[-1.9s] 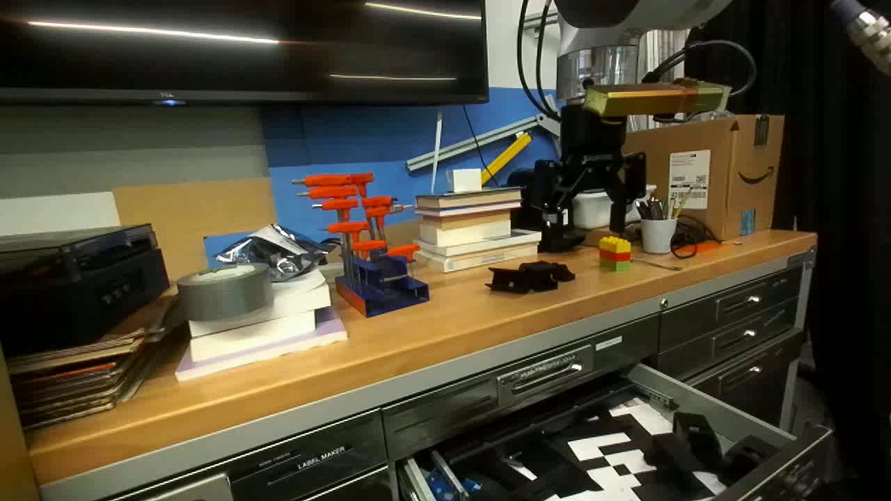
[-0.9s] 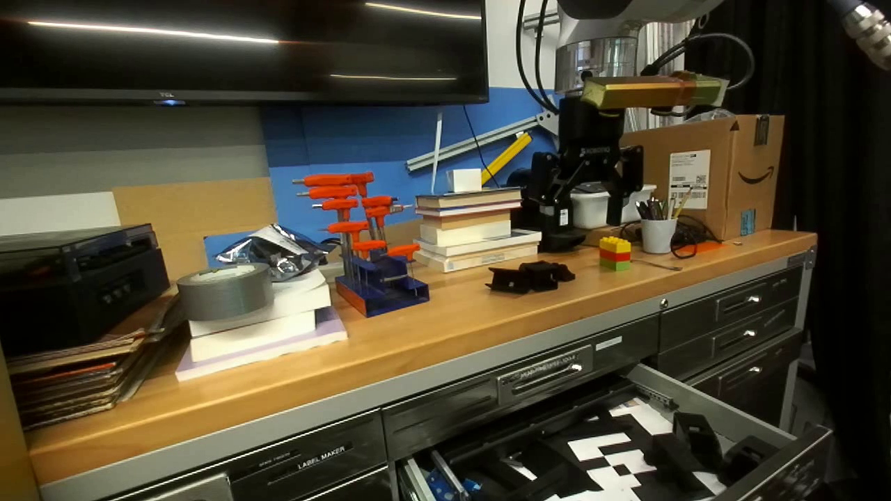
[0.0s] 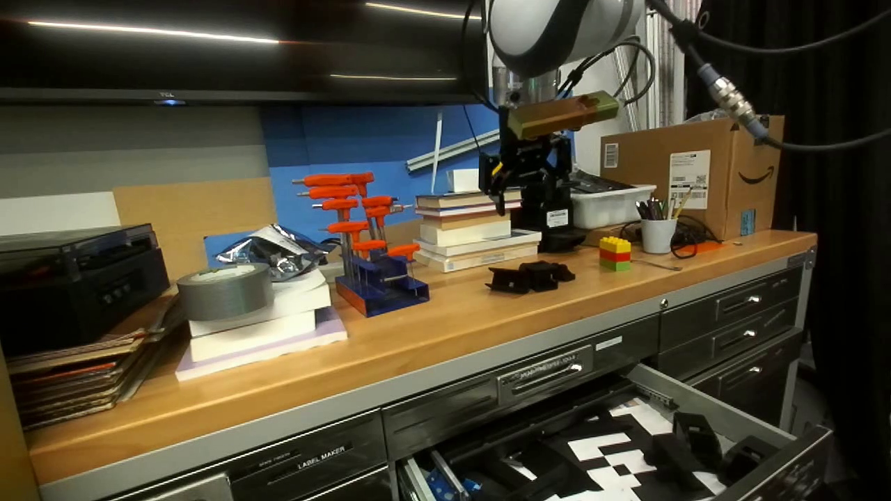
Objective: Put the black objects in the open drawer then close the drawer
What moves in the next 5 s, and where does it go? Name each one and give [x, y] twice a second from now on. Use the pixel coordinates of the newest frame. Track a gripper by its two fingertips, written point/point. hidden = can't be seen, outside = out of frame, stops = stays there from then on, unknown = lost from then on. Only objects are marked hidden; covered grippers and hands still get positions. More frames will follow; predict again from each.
black plastic bracket: [508, 281] [508, 281] [508, 281] [508, 281] [508, 281] [508, 281] [508, 281] [509, 280] [510, 282] [522, 290] [562, 301]
gripper: [549, 200]/[503, 213] [540, 219]/[505, 242] [536, 240]/[510, 264] [532, 250]/[510, 274] [523, 262]/[503, 285] [512, 265]/[493, 288] [512, 271]/[493, 292] [513, 278]/[498, 295] [511, 284]/[502, 293] [525, 291]/[513, 299] [569, 303]/[554, 311]

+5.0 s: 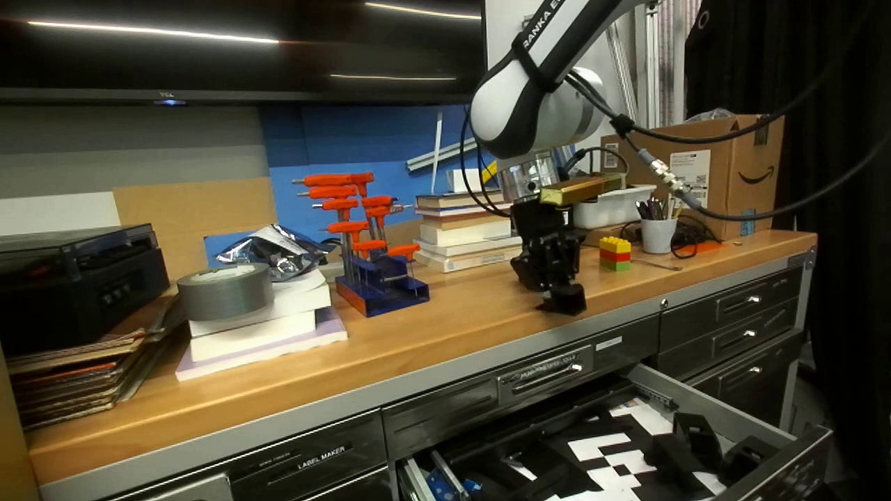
black plastic bracket: [562, 301] [593, 329] [611, 358] [620, 384] [628, 409] [630, 426] [632, 433] stops
gripper: [569, 303]/[554, 311] [600, 333]/[579, 338] [618, 362]/[596, 364] [634, 391]/[610, 392] [637, 413]/[612, 411] [638, 423]/[611, 419] [646, 418]/[594, 409] [638, 373]/[583, 362] [617, 292]/[564, 286] [583, 232]/[534, 236] [564, 246]/[518, 255]

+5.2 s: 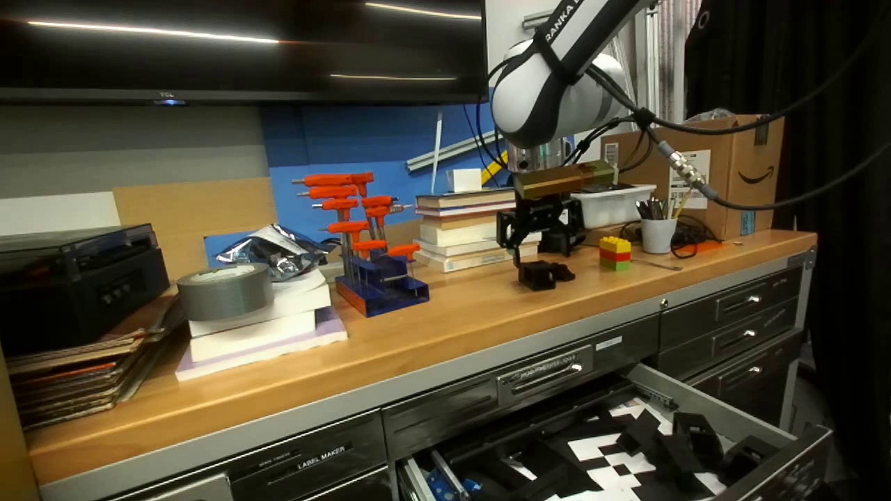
black box-shaped part: [537, 276] [537, 276] [537, 276] [535, 276] [533, 276] [535, 278] [562, 287] [584, 316] [604, 353] [594, 394] [585, 411]
gripper: [565, 256]/[520, 266] [563, 272]/[521, 283] [558, 279]/[517, 290] [555, 283]/[514, 290] [545, 284]/[520, 288] [549, 284]/[524, 288] [576, 294]/[549, 299] [609, 314]/[578, 319] [624, 359]/[591, 365] [606, 403]/[573, 406] [594, 416]/[562, 417]

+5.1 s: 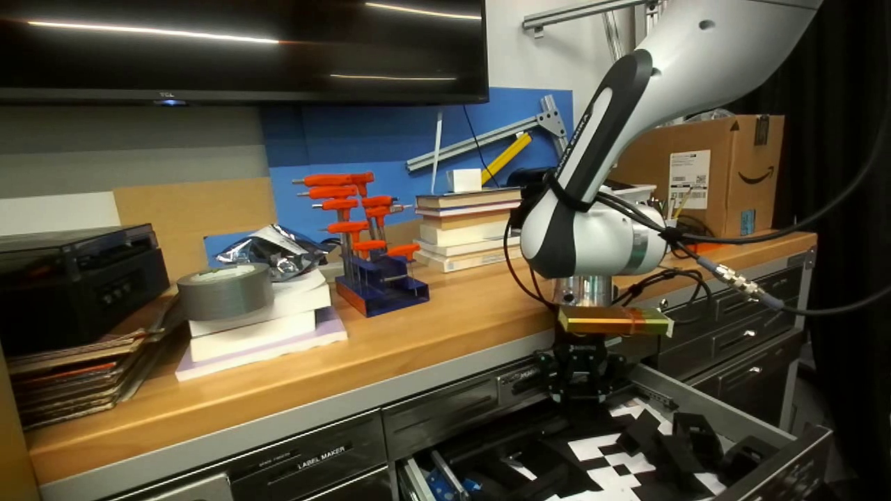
black box-shaped part: [583, 412] [594, 415] [625, 444] [617, 446] [602, 444] [596, 452] [592, 463] stops
gripper: [593, 416]/[562, 416] [607, 420]/[575, 421] [645, 460]/[611, 464] [632, 461]/[599, 465] [615, 454]/[583, 458] [617, 447]/[571, 452] [618, 414]/[566, 418] [629, 347]/[577, 352] [612, 254]/[557, 255] [586, 230]/[529, 223] [562, 245]/[514, 233]

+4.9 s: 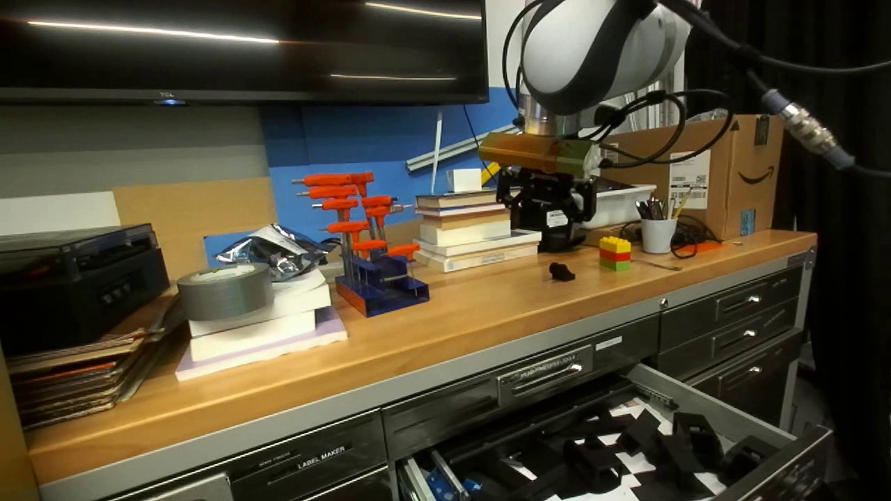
small black clip: [561, 271] [561, 271] [561, 271] [561, 271] [561, 271] [558, 271] [552, 271] [555, 270] [571, 272] [604, 296] [624, 326]
gripper: [567, 239]/[517, 228] [556, 253]/[513, 242] [564, 261]/[526, 252] [572, 271]/[535, 264] [572, 272]/[535, 264] [568, 274]/[534, 268] [558, 273]/[542, 270] [560, 273]/[544, 271] [580, 274]/[562, 272] [612, 295]/[592, 292] [643, 331]/[619, 328]

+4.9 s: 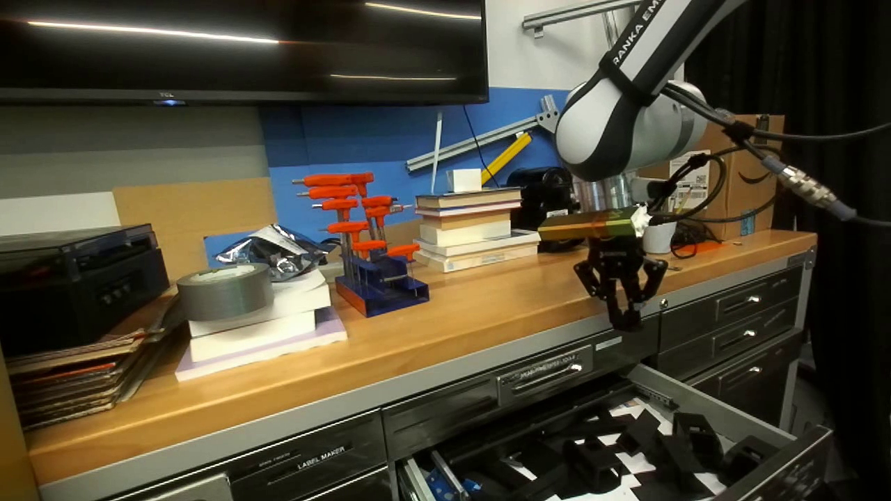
small black clip: [626, 320] [619, 344] [620, 356] [634, 376] [638, 384] [645, 392] [651, 414] stops
gripper: [638, 323]/[615, 321] [631, 350]/[610, 344] [631, 365]/[610, 355] [648, 384]/[624, 376] [649, 390]/[626, 382] [657, 394]/[635, 387] [666, 394]/[638, 384] [682, 399]/[629, 382] [680, 389]/[623, 370] [725, 402]/[658, 388] [746, 416]/[673, 407]

